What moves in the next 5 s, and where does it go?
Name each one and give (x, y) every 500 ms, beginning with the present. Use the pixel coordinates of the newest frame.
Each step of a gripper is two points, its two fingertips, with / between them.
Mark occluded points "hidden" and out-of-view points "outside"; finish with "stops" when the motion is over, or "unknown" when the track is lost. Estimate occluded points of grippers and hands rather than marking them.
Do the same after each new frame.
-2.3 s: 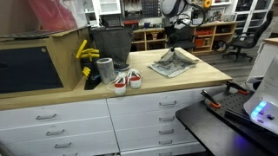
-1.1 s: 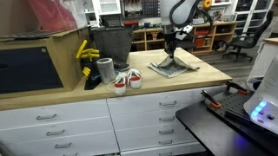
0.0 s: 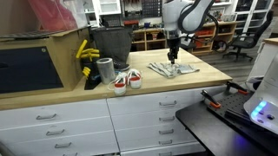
gripper: (175, 59)/(173, 63) (181, 53)/(175, 59) (188, 54)/(179, 60) (197, 57)/(186, 61) (202, 61)/(190, 64) (196, 64)/(184, 65) (195, 64)/(183, 64) (196, 64)/(184, 64) (195, 65)/(184, 64) (192, 65)/(181, 63) (192, 65)/(182, 61)

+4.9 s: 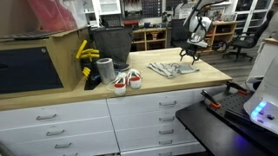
gripper: (192, 65)/(182, 62) (193, 65)/(183, 61) (193, 66)/(183, 62) (196, 65)/(185, 61) (199, 65)/(188, 61) (199, 66)/(188, 62) (197, 67)/(186, 63) (191, 68)/(185, 65) (188, 67)/(188, 67) (187, 63)/(186, 62) (184, 56)/(183, 56)

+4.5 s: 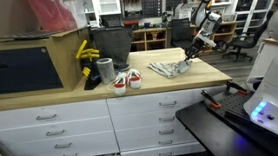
grey cloth: (171, 68) (171, 68) (172, 67) (172, 68) (172, 67) (172, 67) (172, 66) (176, 66) (182, 66) (187, 65) (185, 65)
gripper: (186, 62)/(186, 62) (184, 56)/(183, 56) (184, 57)/(184, 57) (186, 57)/(185, 57) (185, 56)/(184, 56) (184, 56)/(183, 55) (187, 53)/(186, 53) (187, 54)/(187, 54) (203, 56)/(202, 56) (202, 55)/(201, 55) (194, 52)/(193, 52)

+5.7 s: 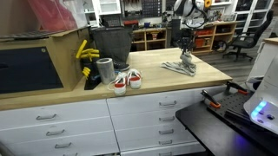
grey cloth: (182, 65) (180, 66) (178, 66) (177, 67) (176, 66) stops
gripper: (184, 55)/(184, 55) (181, 57)/(180, 57) (174, 58)/(174, 58) (172, 60)/(170, 59) (172, 59)/(165, 56) (170, 47)/(163, 40) (178, 45)/(169, 39) (182, 57)/(175, 55) (178, 62)/(178, 62) stops

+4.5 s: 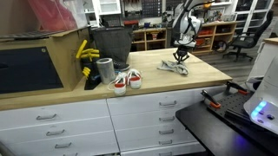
gripper: (179, 66)/(179, 66) (178, 64)/(178, 64) (172, 61)/(172, 61) (165, 60)/(164, 60) (164, 65)/(164, 64) (164, 65)/(164, 65) (172, 61)/(167, 59) (192, 61)/(181, 57) (189, 70)/(179, 67) (182, 67)/(179, 66) (185, 68)/(184, 68)

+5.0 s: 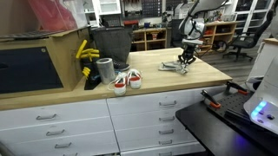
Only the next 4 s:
gripper: (185, 68)/(184, 68) (188, 70)/(187, 70) (191, 69)/(183, 67) (186, 58)/(178, 51) (185, 54)/(176, 48) (188, 44)/(177, 39) (198, 31)/(186, 28) (206, 20)/(193, 17) (209, 14)/(197, 10)

